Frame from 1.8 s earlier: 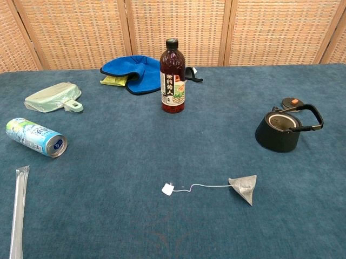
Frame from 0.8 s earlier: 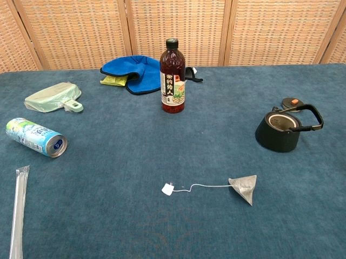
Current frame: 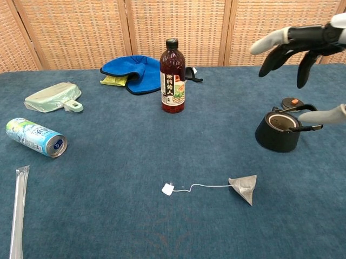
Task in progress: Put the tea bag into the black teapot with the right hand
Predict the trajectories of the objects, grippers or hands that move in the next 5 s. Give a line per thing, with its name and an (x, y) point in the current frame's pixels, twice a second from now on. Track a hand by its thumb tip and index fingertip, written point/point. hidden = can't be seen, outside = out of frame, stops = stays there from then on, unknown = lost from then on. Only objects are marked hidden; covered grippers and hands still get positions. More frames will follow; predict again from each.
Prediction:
five-fingered robot hand: (299, 118)/(251, 52) (238, 139)/(191, 95) (218, 161)/(184, 134) (201, 174)/(179, 159) (189, 179)/(172, 167) (183, 186)/(169, 175) (182, 191)/(169, 182) (178, 196)/(168, 188) (178, 196)/(168, 189) (175, 194)/(169, 190) (172, 193)/(169, 191)

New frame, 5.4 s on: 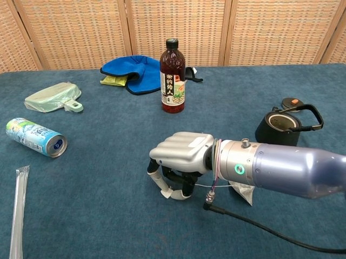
pyramid tea bag with string and tag: (244, 187) (244, 187) (244, 187) (244, 187) (230, 165) (247, 145) (265, 122) (271, 104) (275, 105) (281, 113) (284, 122)
five-fingered robot hand: (171, 194)/(168, 192) (167, 187)/(165, 186) (176, 168)/(175, 166) (194, 142)/(192, 141) (231, 102)/(230, 99) (260, 75)/(258, 72) (284, 58)/(282, 55) (303, 50)/(301, 48) (314, 47)/(313, 44) (318, 54)/(316, 51) (310, 77)/(308, 74)

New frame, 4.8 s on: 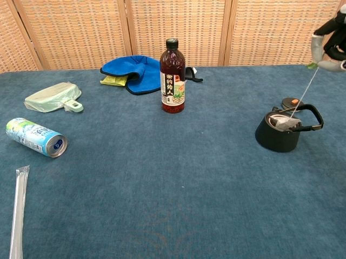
five-fingered robot hand: (318, 64)/(316, 62) (298, 95)/(296, 93) (285, 115)/(284, 113) (286, 126)/(270, 120) (291, 133)/(265, 119) (287, 115)/(271, 119) (292, 114)/(278, 122) (294, 117)/(280, 126) (295, 117)/(279, 125) (296, 114)/(279, 122) (301, 113)/(285, 119)

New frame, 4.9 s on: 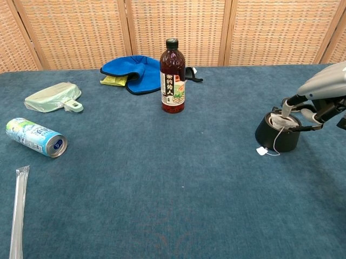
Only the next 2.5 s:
five-fingered robot hand: (302, 111)/(285, 117) (301, 123)/(284, 128) (299, 124)/(283, 128) (310, 94)/(288, 97) (339, 54)/(323, 50) outside

